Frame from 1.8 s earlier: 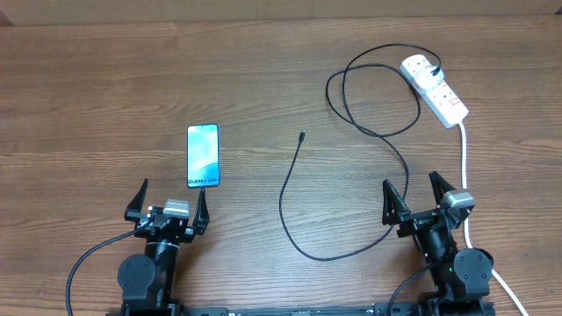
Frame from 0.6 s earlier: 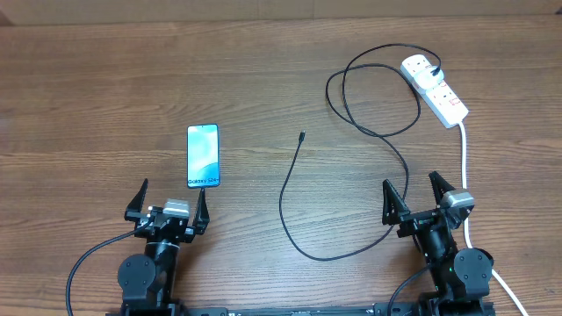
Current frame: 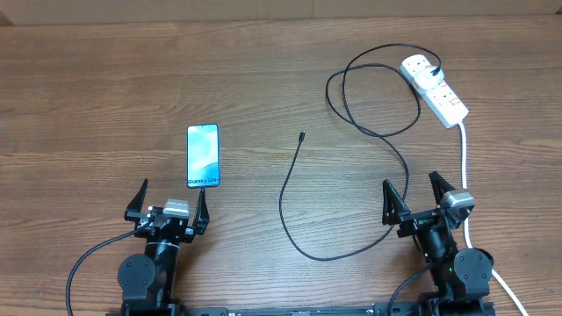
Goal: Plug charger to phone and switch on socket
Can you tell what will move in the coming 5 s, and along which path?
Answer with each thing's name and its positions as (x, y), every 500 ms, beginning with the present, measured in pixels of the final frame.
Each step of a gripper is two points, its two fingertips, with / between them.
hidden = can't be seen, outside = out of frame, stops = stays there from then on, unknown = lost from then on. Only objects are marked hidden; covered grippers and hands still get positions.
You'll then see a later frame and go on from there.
robot's left gripper: (149, 181)/(198, 188) (149, 181)/(198, 188) (149, 181)/(198, 188) (149, 181)/(198, 188) (149, 181)/(198, 188) (149, 181)/(198, 188) (149, 181)/(198, 188) (148, 180)/(197, 186) (138, 163)/(192, 170) (157, 120)/(205, 132) (175, 114)/(217, 118)
robot's right gripper: (387, 182)/(429, 173) (387, 182)/(429, 173) (387, 182)/(429, 173) (387, 182)/(429, 173) (387, 182)/(429, 173) (387, 182)/(429, 173) (387, 182)/(429, 173) (387, 182)/(430, 171) (385, 184)/(427, 173) (394, 157)/(439, 152) (383, 127)/(427, 131)

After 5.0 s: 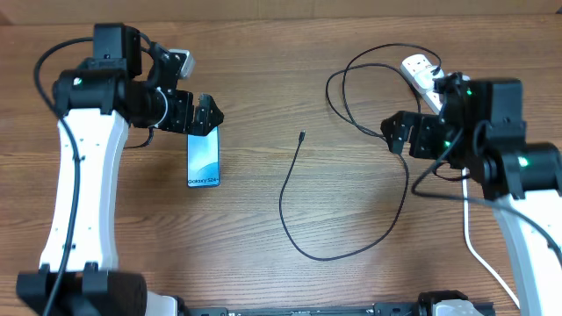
blue-screen Galaxy smartphone: (203, 155) (203, 155) (204, 156) (204, 157) (205, 157) (205, 157) (206, 155) (207, 154) (208, 153) (212, 147) (217, 137)
robot's left gripper: (175, 114)/(217, 118) (178, 133)/(220, 127) (181, 146)/(219, 138) (185, 155)/(222, 148) (189, 161)/(223, 156) (190, 161)/(225, 154) (192, 159)/(222, 152) (194, 159)/(220, 152) (195, 156)/(220, 150) (198, 151)/(223, 144) (205, 139)/(229, 131)
robot's right gripper: (383, 127)/(427, 131) (370, 129)/(410, 133) (370, 128)/(411, 133) (370, 128)/(411, 133) (370, 128)/(411, 133) (370, 128)/(411, 133) (370, 128)/(411, 133) (370, 128)/(411, 133) (370, 127)/(411, 131) (370, 126)/(410, 130) (364, 122)/(401, 130)

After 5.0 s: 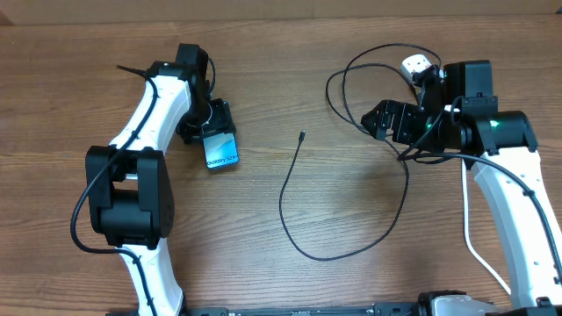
blue-screen Galaxy smartphone: (217, 137) (232, 134) (251, 122) (267, 113) (258, 120) (246, 126) (246, 129) (254, 134) (275, 128) (290, 94) (291, 69)
robot's left gripper: (205, 139)/(229, 131) (223, 136)/(244, 122) (245, 130)/(259, 109) (267, 125)/(273, 97) (257, 134)/(264, 108) (242, 139)/(249, 115) (242, 141)/(250, 117) (254, 145)/(263, 120) (260, 127)/(260, 126) (270, 94)/(271, 89) (271, 89)/(271, 75)
robot's right gripper: (364, 122)/(401, 130) (353, 105)/(387, 116) (326, 110)/(356, 124) (325, 110)/(356, 127) (311, 107)/(343, 121) (266, 126)/(295, 134) (253, 133)/(273, 138) (260, 132)/(266, 134) (273, 132)/(273, 132) (300, 83)/(300, 83) (299, 65)/(299, 65)

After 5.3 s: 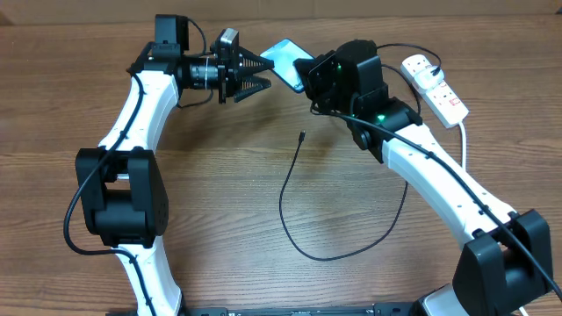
blue-screen Galaxy smartphone: (290, 66) (282, 72) (285, 66) (284, 63) (283, 61) (271, 58) (243, 55) (222, 64) (222, 78) (222, 83) (222, 83)
robot's left gripper: (270, 79)/(271, 65) (274, 71)/(276, 58) (282, 58)/(283, 51) (285, 55)/(285, 49) (286, 52)/(286, 52) (280, 46)/(280, 46) (235, 41)/(235, 41) (217, 59)/(217, 59) (221, 70)/(221, 70) stops
robot's right gripper: (296, 68)/(296, 68) (284, 76)/(284, 76) (289, 69)/(289, 69) (284, 69)/(284, 69) (283, 69)/(283, 69) (257, 74)/(275, 92) (267, 92)/(296, 102) (287, 126)/(308, 132) (299, 121)/(312, 125) (300, 127)/(311, 132) (297, 135)/(305, 139)

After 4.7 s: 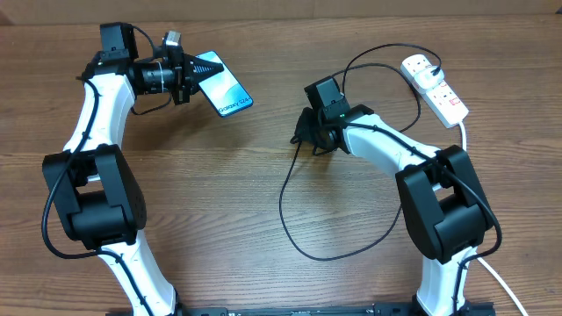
blue-screen Galaxy smartphone: (222, 83) (222, 83) (222, 84) (222, 84) (222, 85) (222, 85) (222, 85) (222, 83) (221, 79) (234, 83) (239, 83)
robot's left gripper: (221, 70)/(221, 70) (221, 70)/(221, 70) (221, 70)/(221, 70) (221, 71)/(221, 71) (221, 71)/(221, 71) (221, 72)/(221, 72) (221, 72)/(221, 72) (221, 72)/(221, 71) (222, 63)/(222, 63) (237, 65)/(237, 65) (243, 67)/(243, 67)
robot's right gripper: (300, 130)/(310, 134) (295, 141)/(299, 143) (308, 146)/(308, 146) (311, 150)/(311, 150) (304, 156)/(313, 158) (304, 151)/(310, 153) (294, 148)/(294, 148) (268, 137)/(268, 137) (263, 143)/(263, 143) (255, 139)/(255, 139) (254, 137)/(254, 137)

